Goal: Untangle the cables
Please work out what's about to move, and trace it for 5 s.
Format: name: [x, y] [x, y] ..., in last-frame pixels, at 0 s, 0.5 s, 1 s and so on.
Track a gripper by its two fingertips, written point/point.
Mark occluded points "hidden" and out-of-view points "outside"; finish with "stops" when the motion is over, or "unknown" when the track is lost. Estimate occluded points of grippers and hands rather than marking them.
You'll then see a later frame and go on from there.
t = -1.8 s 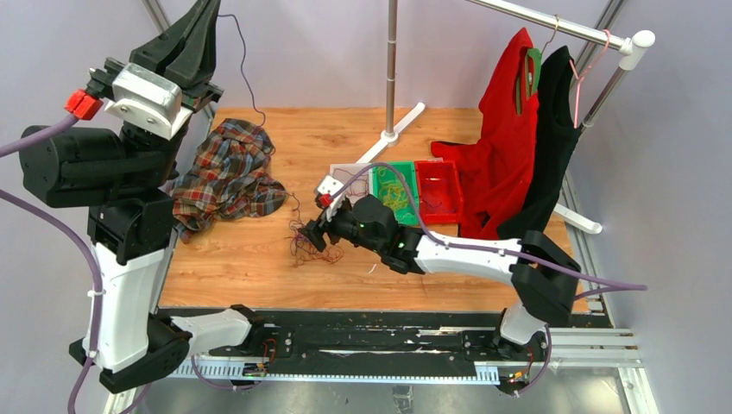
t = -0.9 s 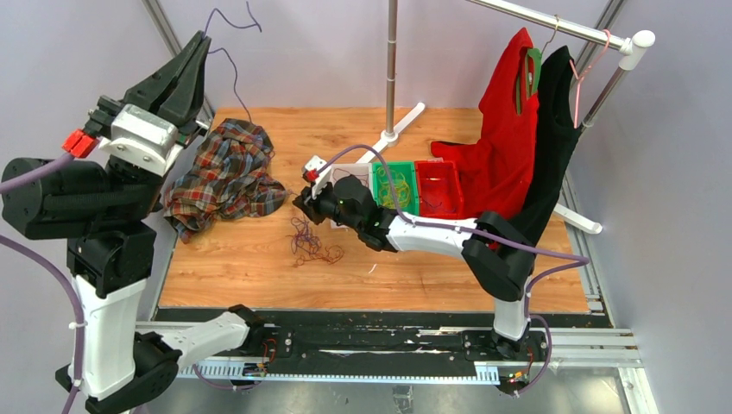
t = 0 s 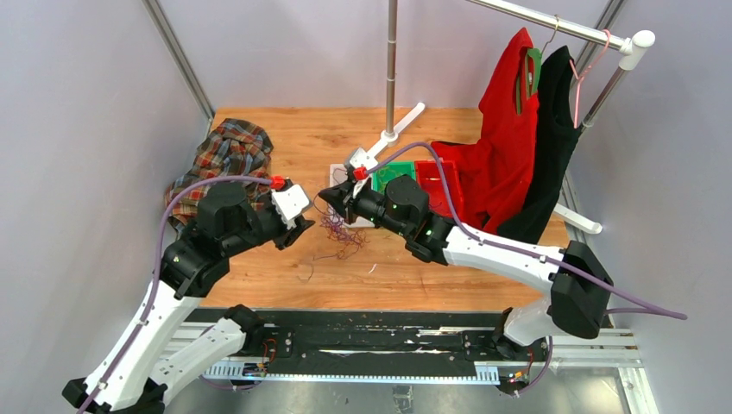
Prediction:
long purple cable: [328, 239] [324, 254] [326, 257] [330, 255] [333, 261] [334, 263] [334, 263] [334, 263] [334, 262] [335, 259] [334, 256]
coiled purple cable: [337, 226] [332, 232] [336, 236] [340, 234] [336, 243] [335, 247] [335, 247] [335, 246] [337, 247] [340, 251] [344, 251]
thin red cable: [344, 237] [337, 242] [339, 244] [341, 243] [341, 251] [340, 253] [340, 253] [340, 253] [342, 256] [348, 266] [348, 266]
robot's left gripper: [308, 208]/[316, 220] [322, 210]/[324, 214] [322, 205]/[330, 222] [333, 213]/[336, 217] [332, 207]/[332, 207] [317, 223]/[321, 229] [309, 232]/[323, 241] [320, 236]/[320, 236] [321, 226]/[321, 226] [327, 225]/[327, 225] [327, 222]/[327, 222]
robot's right gripper: [318, 194]/[319, 193] [321, 201]/[321, 201] [329, 203]/[330, 202] [332, 201]/[333, 201] [333, 204]/[337, 200] [341, 217]/[350, 208] [364, 221]/[375, 212] [365, 221]/[375, 212] [357, 225]/[375, 209] [329, 220]/[348, 199] [316, 224]/[335, 203]

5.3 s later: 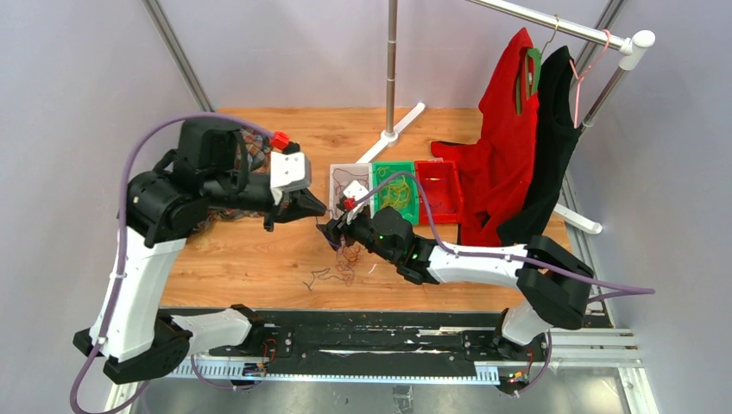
long purple cable: [334, 254] [324, 188] [293, 142] [293, 111] [290, 114] [260, 123] [226, 105] [215, 93] [222, 95] [218, 104] [194, 116]
coiled purple cable: [345, 250] [348, 252] [355, 251] [356, 251] [352, 250] [353, 254] [353, 255] [353, 252] [353, 250] [357, 250] [365, 248]
thin red cable: [348, 265] [342, 274] [316, 271] [313, 224] [340, 262] [357, 275] [309, 246] [258, 254] [292, 264] [332, 264] [338, 266]
robot's left gripper: [326, 210]/[326, 210] [289, 159]/[289, 159] [253, 78]/[253, 78] [262, 75]/[262, 75] [258, 73]/[258, 73] [185, 13]/[185, 13] outside outside outside outside outside
robot's right gripper: [317, 225]/[335, 206] [347, 247]/[360, 234] [362, 256]/[376, 243] [331, 226]/[350, 200] [304, 225]/[316, 209] [331, 249]/[334, 244] [343, 263]/[357, 246] [320, 235]/[338, 211] [274, 240]/[289, 212] [312, 236]/[319, 226] [343, 248]/[349, 241]

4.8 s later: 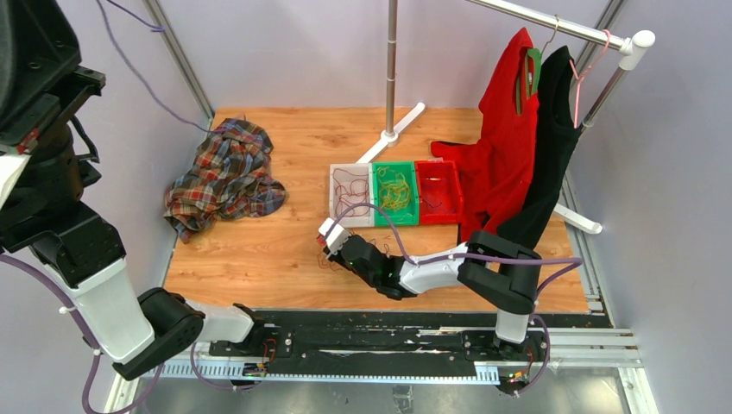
long purple cable: [200, 114] [183, 120] [271, 119] [311, 99] [323, 70] [353, 66] [421, 76] [432, 71] [435, 75] [439, 94] [440, 102]
thin red cable: [333, 261] [346, 274] stops
robot's left gripper: outside outside outside [297, 4]/[297, 4] [287, 12]/[287, 12] [312, 21]/[312, 21] [413, 50]/[413, 50] [416, 38]/[416, 38] [420, 51]/[420, 51] [425, 64]/[425, 64] [424, 81]/[424, 81]
robot's right gripper: [335, 244]/[340, 238] [343, 248]/[360, 230] [338, 203]/[361, 176] [311, 201]/[331, 167] [328, 161]/[349, 142] [376, 135]/[398, 120] [419, 138]/[435, 131] [449, 126]/[463, 123] [453, 124]/[465, 121] [473, 117]/[482, 116] [462, 130]/[468, 129]

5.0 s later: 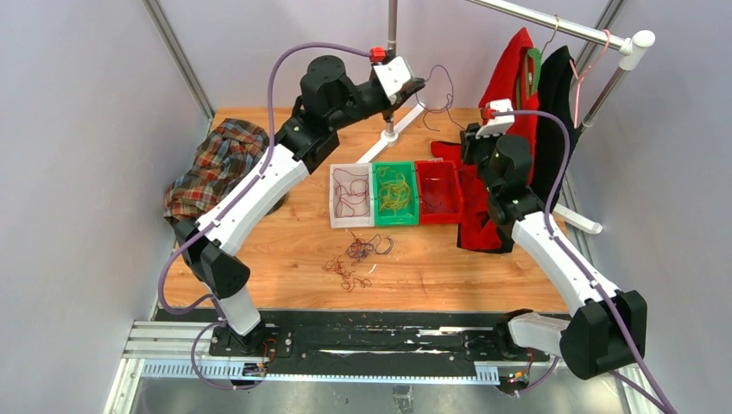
long purple cable: [440, 103] [429, 80] [437, 91] [457, 113] [445, 159] [438, 187] [436, 193] stops
robot's left gripper: [424, 83]/[424, 83] [415, 46]/[415, 46] [422, 60]/[422, 60] [449, 85]/[449, 85] [434, 138]/[434, 138] [444, 157]/[444, 157] [432, 189]/[432, 189] [440, 151]/[447, 181] [345, 153]/[359, 182] [314, 225]/[324, 249] [326, 246]/[330, 265]
robot's right gripper: [461, 131]/[468, 130] [472, 91]/[478, 90] [456, 124]/[466, 122] [475, 140]/[497, 140] [482, 152]/[502, 154] [480, 158]/[498, 161] [485, 162]/[501, 165] [485, 160]/[505, 163] [422, 180]/[442, 176] [372, 249]/[387, 239] [378, 245]/[378, 245]

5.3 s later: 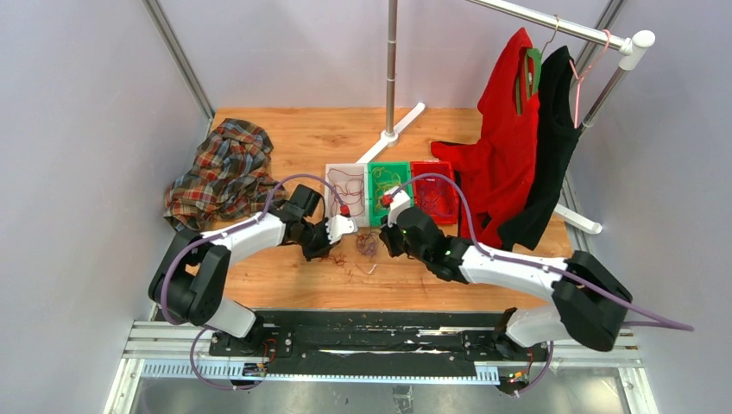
coiled purple cable: [367, 245] [397, 230] [386, 233] [363, 235] [354, 230] [353, 220] [352, 213] [352, 211] [354, 199] [359, 166] [344, 85]
robot's left gripper: [327, 255]/[328, 256] [304, 244]/[304, 244] [318, 190]/[324, 217] [354, 203]/[355, 226] [354, 211]/[354, 211] [349, 205]/[349, 205] [352, 189]/[352, 189] [354, 184]/[354, 184] [353, 164]/[353, 164] [347, 107]/[347, 107] [312, 30]/[312, 30]
robot's right gripper: [380, 235]/[381, 235] [412, 213]/[413, 213] [406, 213]/[406, 213] [367, 219]/[368, 218] [362, 216]/[363, 215] [368, 209]/[386, 198] [356, 229]/[369, 212] [340, 211]/[347, 203] [347, 224]/[350, 222] [363, 252]/[366, 250] [368, 263]/[373, 260]

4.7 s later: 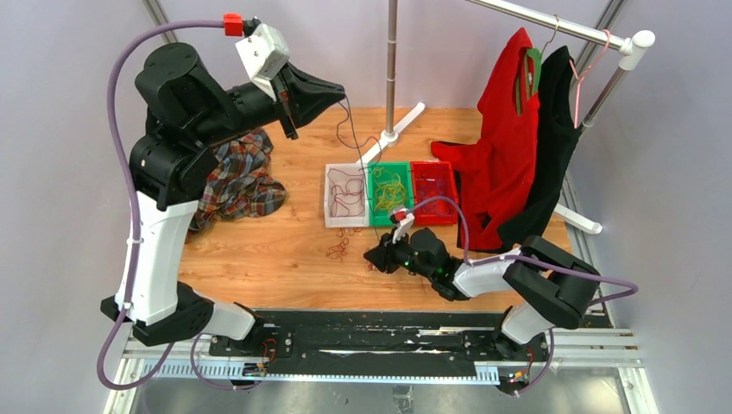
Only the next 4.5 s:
coiled purple cable: [360, 154] [334, 45] [303, 118] [281, 112] [280, 151] [315, 135] [376, 153] [432, 154] [439, 170] [434, 185]
robot's left gripper: [344, 90]/[344, 90] outside [258, 0]/[258, 0] [239, 42]/[239, 42] [265, 71]/[265, 71] [286, 81]/[286, 81] [367, 90]/[367, 90] [439, 115]/[439, 115] [455, 114]/[455, 114] [443, 128]/[443, 128]
robot's right gripper: [364, 254]/[367, 252] [370, 267]/[377, 263] [360, 239]/[361, 239] [335, 179]/[336, 178] [323, 181]/[338, 171] [337, 177]/[355, 164] [406, 158]/[432, 152] [448, 166]/[473, 167] [460, 170]/[483, 172] [469, 173]/[488, 176]

